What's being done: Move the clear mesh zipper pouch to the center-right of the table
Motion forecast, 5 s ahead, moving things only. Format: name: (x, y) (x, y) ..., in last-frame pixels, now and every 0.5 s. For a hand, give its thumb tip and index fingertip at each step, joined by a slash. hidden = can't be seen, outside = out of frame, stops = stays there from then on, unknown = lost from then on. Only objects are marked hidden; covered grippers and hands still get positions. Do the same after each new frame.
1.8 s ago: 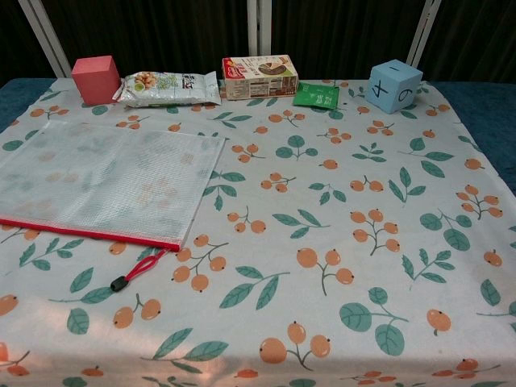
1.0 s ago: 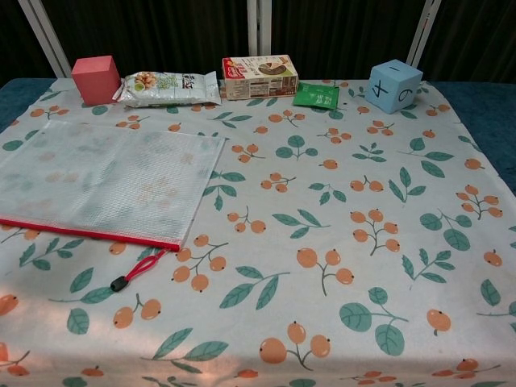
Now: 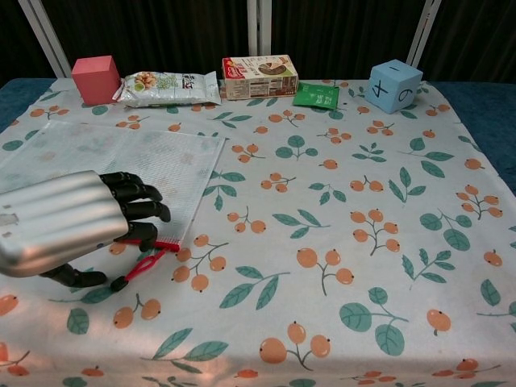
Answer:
clear mesh zipper pouch: (105, 182) (105, 182) (105, 182) (105, 182) (105, 182) (108, 178) (116, 169) (137, 149) (148, 139) (147, 135) (143, 129)
left robot hand: (105, 278)/(144, 249) (130, 281)/(159, 257) (143, 271)/(163, 257) (147, 268)/(154, 261) (142, 271)/(145, 265) (151, 243)/(146, 237) (173, 152)/(163, 145) (177, 40)/(171, 37) (152, 0)/(150, 0) (131, 0)/(131, 0) outside
right robot hand: outside outside outside outside outside outside outside (418, 45)/(379, 0) (365, 57)/(324, 7) (281, 70)/(241, 15) (215, 60)/(182, 6)

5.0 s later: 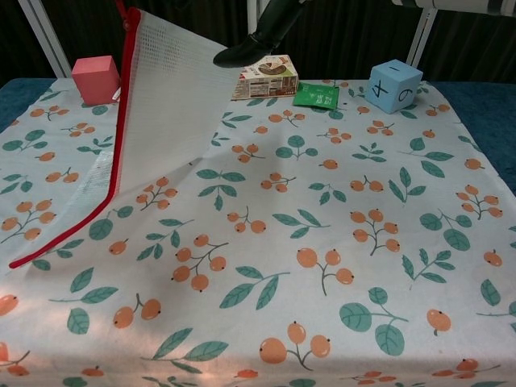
clear mesh zipper pouch: (143, 129) (143, 128) (145, 127) (145, 126) (156, 117) (213, 89) (239, 68) (251, 61) (253, 57) (261, 51) (274, 43)
left robot hand: outside outside outside outside outside (119, 1)/(113, 0) (126, 6)/(119, 1) (138, 15)/(131, 6) (145, 38)/(139, 29) (129, 80)/(120, 71) (101, 113)/(88, 108)
right robot hand: (215, 60)/(182, 6) (171, 64)/(155, 10) (163, 50)/(162, 19) (158, 36)/(168, 26) (174, 21)/(184, 18) (221, 0)/(229, 0) outside outside outside outside outside

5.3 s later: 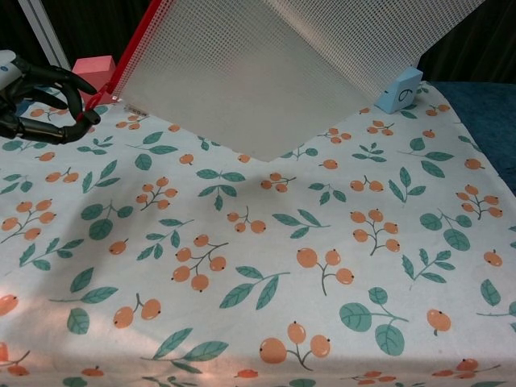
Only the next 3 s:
clear mesh zipper pouch: (281, 39) (277, 42) (277, 70) (296, 131) (302, 198) (315, 219) (318, 223)
left robot hand: (90, 122)/(78, 117) (77, 100)/(64, 96) (51, 88)/(36, 76) (20, 112)/(0, 83) outside outside outside
right robot hand: outside outside outside (370, 8)/(367, 7) (423, 126)/(426, 116) (427, 149)/(494, 240) outside

